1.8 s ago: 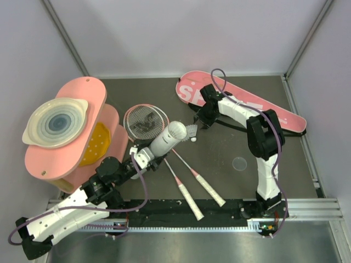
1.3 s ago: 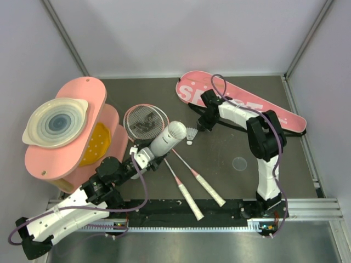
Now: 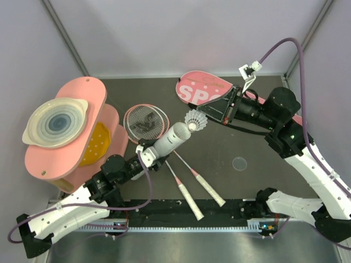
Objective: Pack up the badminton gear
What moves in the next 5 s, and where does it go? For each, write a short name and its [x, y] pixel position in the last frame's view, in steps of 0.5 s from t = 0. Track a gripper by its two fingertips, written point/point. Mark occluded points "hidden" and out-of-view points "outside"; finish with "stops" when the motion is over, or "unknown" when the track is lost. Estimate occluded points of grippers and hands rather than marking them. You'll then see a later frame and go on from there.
white shuttlecock tube: [162, 149] [162, 149] [162, 149] [161, 149] [159, 147] [152, 143] [150, 142] [151, 142] [155, 144] [159, 146] [161, 148]
white shuttlecock: hidden hidden hidden hidden hidden [169, 133] [170, 132] [178, 131] [202, 128] [213, 123] [201, 127]
robot's left gripper: [162, 140]/[171, 152] [162, 140]/[171, 152] [162, 139]/[171, 152] [161, 139]/[170, 152] [158, 138]/[168, 150] [150, 133]/[162, 145] [147, 132]/[160, 143] [147, 132]/[160, 143] [152, 134]/[164, 145] [159, 137]/[169, 149] [160, 138]/[170, 150]
robot's right gripper: [197, 106]/[197, 106] [184, 114]/[185, 113] [178, 129]/[183, 124] [171, 132]/[181, 126] [207, 104]/[221, 105] [176, 134]/[188, 130] [172, 131]/[178, 128] [185, 130]/[185, 130] [215, 122]/[215, 122] [217, 122]/[217, 122] [205, 126]/[205, 126]

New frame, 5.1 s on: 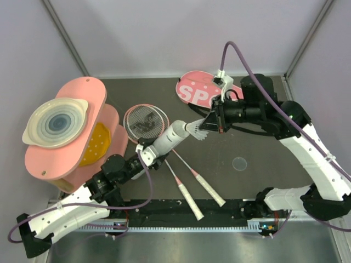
white shuttlecock: [196, 129] [187, 131] [183, 131] hidden [178, 135] [178, 135] [178, 135] [179, 135] [179, 135] [179, 135] hidden
clear round tube lid: [239, 164] [239, 164] [239, 164] [239, 164] [239, 164] [239, 164] [239, 164] [227, 153] [211, 138] [195, 129] [187, 133]
robot's right gripper: [199, 127]/[199, 127] [194, 127]/[195, 126] [184, 131]/[191, 125] [171, 139]/[180, 132] [224, 124]/[240, 123] [230, 151]/[236, 153] [231, 159]/[236, 161] [233, 162]/[233, 162] [207, 128]/[207, 128] [191, 133]/[191, 133] [182, 139]/[182, 139]

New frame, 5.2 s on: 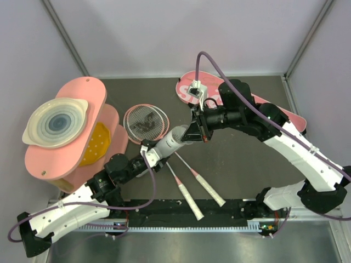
white shuttlecock tube: [163, 150] [163, 150] [163, 150] [163, 150] [163, 151] [164, 154] [166, 159] [165, 159] [159, 154] [154, 148] [151, 144]
clear round tube lid: [184, 135] [182, 134] [182, 134] [180, 134] [180, 137] [180, 144] [180, 154] [178, 155] [172, 145] [167, 136] [164, 130]
robot's left gripper: [163, 141]/[172, 154] [163, 141]/[171, 154] [163, 141]/[172, 154] [163, 141]/[172, 154] [162, 141]/[171, 154] [164, 145]/[172, 159] [165, 149]/[172, 164] [165, 150]/[172, 165] [159, 143]/[167, 156] [151, 138]/[162, 149] [147, 137]/[159, 147]
robot's right gripper: [180, 140]/[180, 140] [178, 140]/[178, 140] [178, 139]/[178, 139] [175, 139]/[175, 139] [174, 141]/[174, 141] [173, 150]/[173, 150] [173, 158]/[173, 158] [170, 161]/[170, 161] [160, 149]/[160, 149] [153, 131]/[153, 131] [153, 128]/[153, 128]

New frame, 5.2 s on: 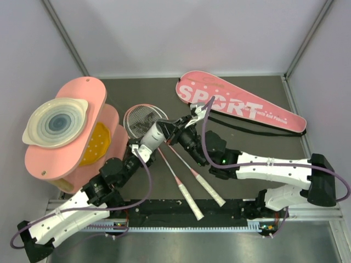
white shuttlecock tube: [150, 142] [151, 140] [152, 137] [153, 134] [157, 133] [176, 120] [178, 103] [156, 92] [145, 89] [147, 92] [147, 94]
clear round tube lid: [163, 128] [161, 117] [157, 104] [151, 90] [140, 84] [158, 71] [154, 66] [125, 74] [114, 79] [117, 80] [117, 82]
robot's left gripper: [146, 137]/[158, 147] [150, 140]/[160, 150] [156, 137]/[167, 148] [155, 123]/[167, 129] [159, 121]/[169, 122] [161, 119]/[176, 119] [150, 125]/[166, 133] [113, 131]/[130, 149] [123, 133]/[139, 150] [128, 132]/[144, 147] [151, 133]/[163, 148]
robot's right gripper: [157, 125]/[157, 125] [168, 125]/[168, 125] [188, 137]/[204, 128] [170, 170]/[182, 152] [159, 160]/[170, 145] [172, 144]/[182, 135] [187, 122]/[198, 114] [163, 99]/[167, 89] [155, 101]/[157, 90] [158, 97]/[167, 82] [203, 105]/[213, 98]

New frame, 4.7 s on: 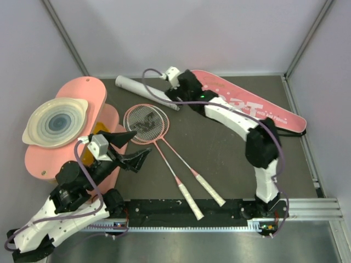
robot's left gripper: [138, 132]/[152, 146] [160, 138]/[171, 153] [162, 143]/[171, 158] [161, 143]/[171, 158] [165, 143]/[176, 154] [170, 144]/[179, 154] [165, 144]/[175, 156] [165, 143]/[175, 156] [165, 144]/[176, 156] [164, 143]/[175, 155] [168, 145]/[180, 155]
robot's right gripper: [179, 97]/[191, 85] [221, 117]/[231, 112] [234, 119]/[241, 113] [238, 112]/[240, 109] [241, 104]/[241, 104] [239, 107]/[243, 103] [240, 109]/[244, 103] [241, 112]/[245, 104] [243, 115]/[248, 108] [245, 104]/[246, 102] [247, 102]/[247, 102]

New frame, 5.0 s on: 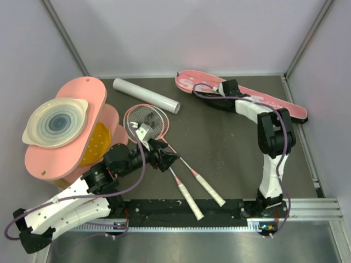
pink racket bag: [237, 97] [237, 99] [231, 68] [209, 82] [176, 124] [175, 136] [175, 138] [176, 138] [180, 141] [181, 145] [177, 150]
robot's left gripper: [168, 145]/[180, 155] [187, 139]/[199, 145] [196, 128]/[207, 134] [167, 112]/[180, 121] [163, 134]/[174, 139] [167, 142]/[176, 146] [163, 139]/[173, 144] [169, 144]/[173, 146] [173, 148]/[173, 148] [174, 149]/[174, 149] [171, 137]/[179, 141]
robot's right gripper: [247, 102]/[247, 102] [241, 111]/[241, 111] [232, 87]/[232, 87] [194, 85]/[194, 85] [175, 128]/[175, 128] [176, 134]/[176, 134] [177, 136]/[177, 136] [177, 136]/[177, 136] [183, 140]/[190, 141] [189, 135]/[189, 135] [180, 138]/[180, 138]

